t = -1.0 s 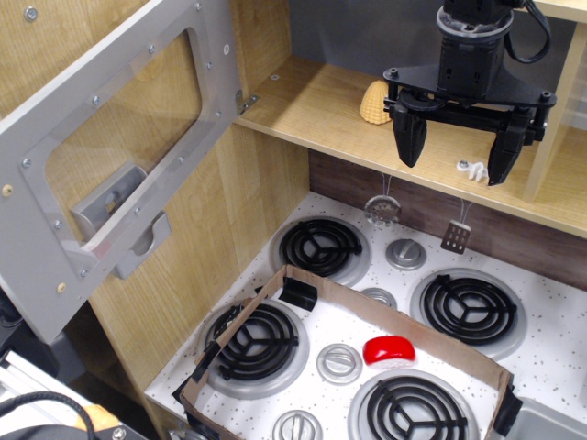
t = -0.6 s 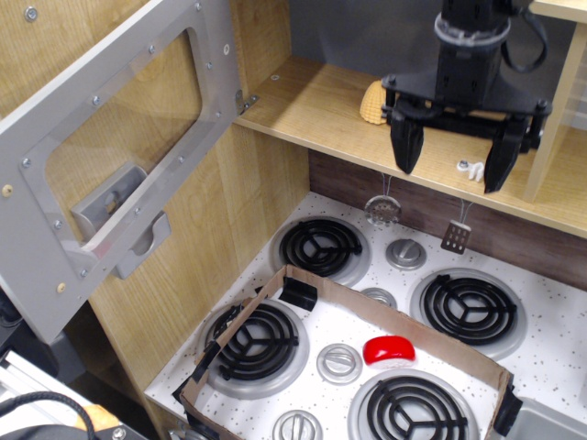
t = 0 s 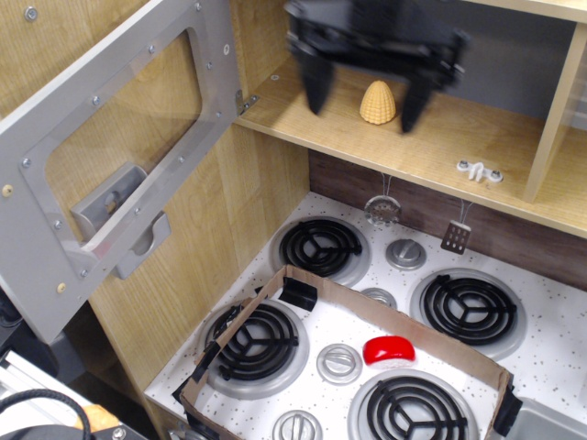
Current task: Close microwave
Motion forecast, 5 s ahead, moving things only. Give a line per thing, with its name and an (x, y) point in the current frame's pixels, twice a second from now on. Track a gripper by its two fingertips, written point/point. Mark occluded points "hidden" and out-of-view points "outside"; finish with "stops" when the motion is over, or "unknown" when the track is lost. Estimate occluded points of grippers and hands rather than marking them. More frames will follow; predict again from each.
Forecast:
gray microwave door: (117, 147) (117, 147) (117, 147) (117, 147) (117, 147) (128, 150) (181, 170) (279, 159) (347, 130) (357, 123) (358, 122)
black two-finger gripper: (316, 114)/(406, 132) (153, 53)/(252, 85) (0, 94)/(109, 134) (0, 130)/(76, 171) (0, 115)/(35, 157) (22, 137)/(92, 170) (135, 137)/(225, 152) (247, 104)/(332, 114) (324, 63)/(412, 76) outside (299, 73)/(393, 90)

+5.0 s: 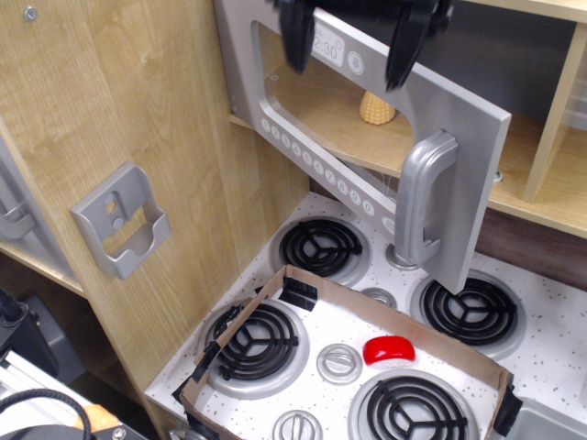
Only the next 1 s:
gray microwave door: (358, 122) (358, 122) (379, 104)
black two-finger gripper: (299, 73)/(393, 90) (308, 99)/(396, 114) (338, 93)/(418, 105)

